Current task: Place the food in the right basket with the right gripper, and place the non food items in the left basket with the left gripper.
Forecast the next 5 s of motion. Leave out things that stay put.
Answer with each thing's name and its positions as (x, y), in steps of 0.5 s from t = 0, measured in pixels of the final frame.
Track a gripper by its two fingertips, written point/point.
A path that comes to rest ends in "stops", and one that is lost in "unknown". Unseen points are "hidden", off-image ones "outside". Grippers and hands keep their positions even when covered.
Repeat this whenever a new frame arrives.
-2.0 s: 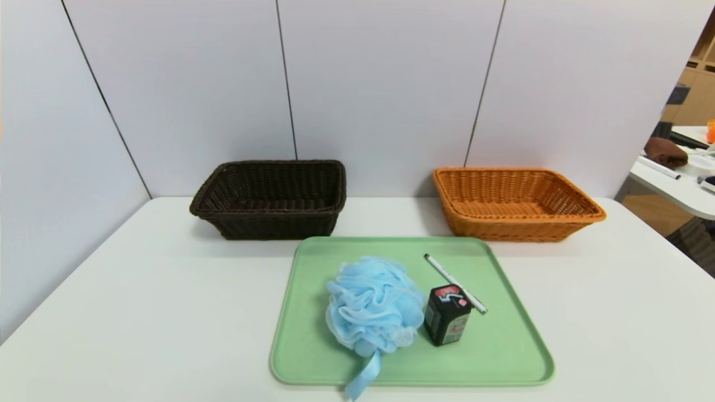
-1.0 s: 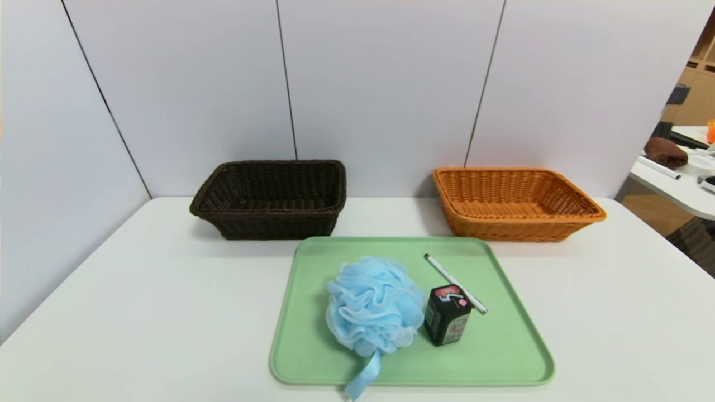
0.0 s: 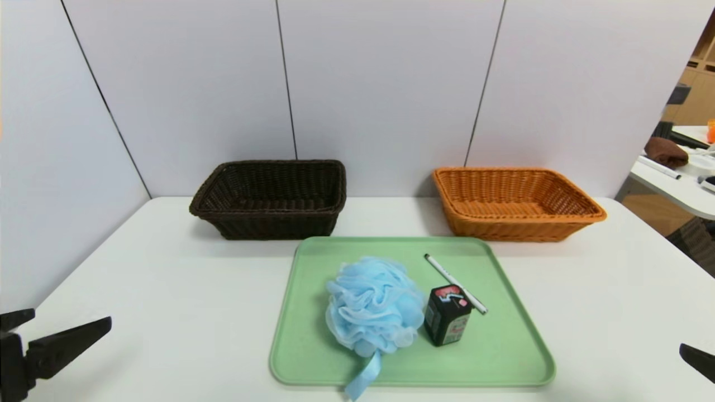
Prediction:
robot's left gripper: (40, 310)/(113, 313) (114, 254)/(170, 255) (171, 258)/(219, 270) (186, 273)/(232, 290) (186, 276)/(232, 293) (185, 281)/(231, 298) stops
robot's right gripper: (675, 353)/outside (623, 305)/(684, 293) (554, 284)/(604, 264) (486, 272)/(529, 251) (458, 268)/(501, 247) (450, 275)/(492, 254) (444, 288)/(484, 266) stops

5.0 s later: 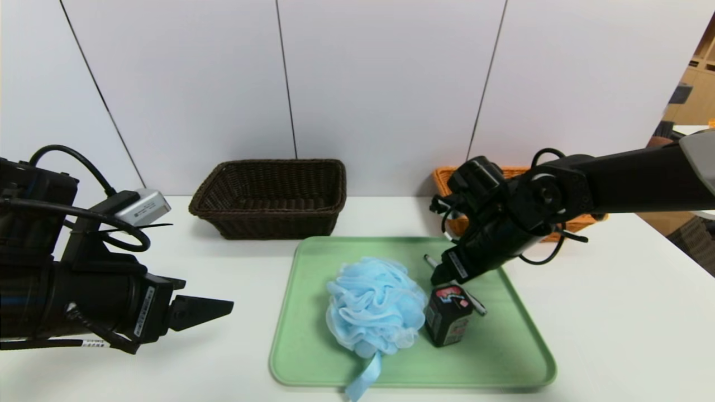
white marker pen: (456, 284) (456, 284) (456, 284) (457, 283) (462, 282) (460, 269) (447, 238) (406, 176) (363, 150) (335, 140) (321, 155)
robot's right gripper: (441, 289)/(481, 267) (440, 288)/(481, 268) (439, 289)/(480, 269) (444, 286)/(475, 272) (459, 280)/(462, 279) (458, 278)/(461, 277) (447, 236)/(449, 234) (402, 173)/(405, 172) (359, 148)/(361, 147) (331, 135)/(333, 134) (318, 155)/(320, 155)

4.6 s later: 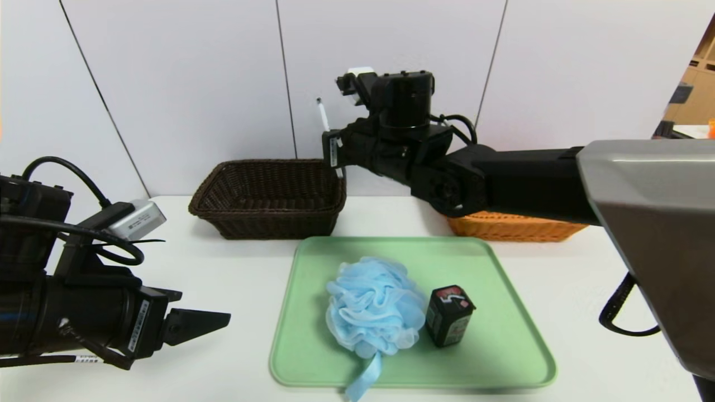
white marker pen: (330, 137) (319, 158) (315, 166) (300, 196) (288, 207) stops
robot's left gripper: (180, 295)/(227, 313) (180, 295)/(227, 313) (179, 296)/(226, 315) (179, 296)/(225, 314) (178, 293)/(225, 312) (180, 278)/(227, 294) stops
robot's right gripper: (326, 138)/(329, 137) (317, 159)/(319, 158) (314, 166)/(316, 165) (305, 174)/(323, 166) (300, 170)/(335, 156) (341, 144)/(382, 131) (400, 137)/(448, 126) (449, 174)/(501, 158) (489, 236)/(545, 216) (473, 285)/(528, 258) (457, 312)/(511, 283)

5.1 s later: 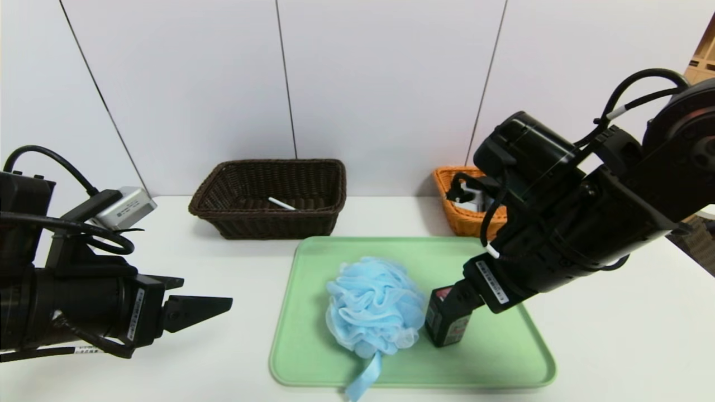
small black gum box: (449, 315) (449, 315) (449, 315) (449, 315) (451, 312) (459, 273) (483, 196) (506, 162) (512, 174) (505, 198) (504, 206)
robot's right gripper: (453, 316)/(507, 287) (440, 328)/(492, 297) (423, 331)/(473, 302) (428, 332)/(470, 307) (440, 327)/(462, 313) (449, 290)/(472, 279) (477, 192)/(502, 189) (499, 157)/(523, 157) (501, 173)/(523, 174) (495, 197)/(515, 198) (488, 200)/(517, 202)

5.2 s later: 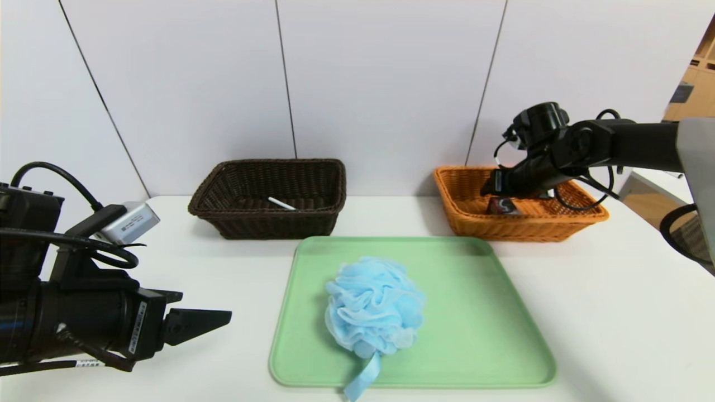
blue mesh bath sponge: (374, 307) (374, 307) (374, 307) (374, 307) (374, 307) (374, 307) (374, 307) (377, 306) (379, 304) (384, 305) (389, 305)
robot's left gripper: (181, 295)/(228, 311) (181, 293)/(228, 309) (181, 290)/(228, 306) (183, 284)/(230, 300) (206, 277)/(251, 297) (279, 251)/(322, 282) (340, 255)/(384, 297) (356, 267)/(394, 318) (364, 275)/(400, 324) (368, 285)/(401, 333) (375, 293)/(393, 319)
robot's right gripper: (487, 197)/(521, 199) (494, 179)/(538, 182) (494, 188)/(544, 190) (486, 261)/(537, 249) (486, 315)/(532, 286) (485, 320)/(530, 289) (485, 316)/(531, 286) stops

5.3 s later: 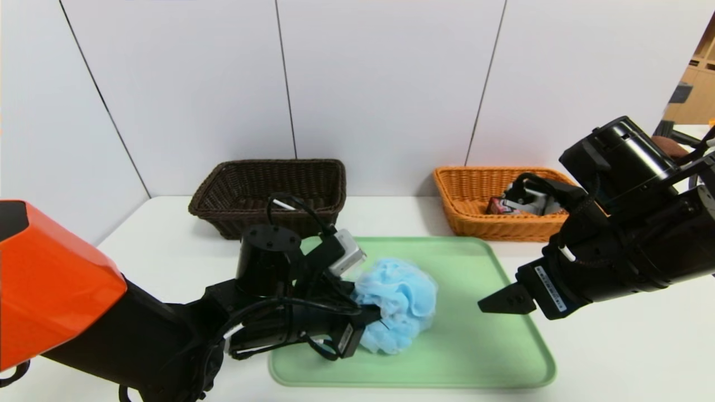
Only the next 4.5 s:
blue mesh bath sponge: (391, 306) (371, 262) (336, 220) (292, 177) (280, 172) (274, 175) (269, 179) (269, 184) stops
robot's left gripper: (379, 294)/(389, 307) (362, 255)/(369, 263) (328, 202)/(335, 207) (278, 164)/(285, 167) (253, 154)/(260, 156) (251, 156)/(258, 156) (261, 171)/(267, 171) (264, 180)/(270, 181) (264, 182)/(270, 182) (254, 179)/(278, 180)

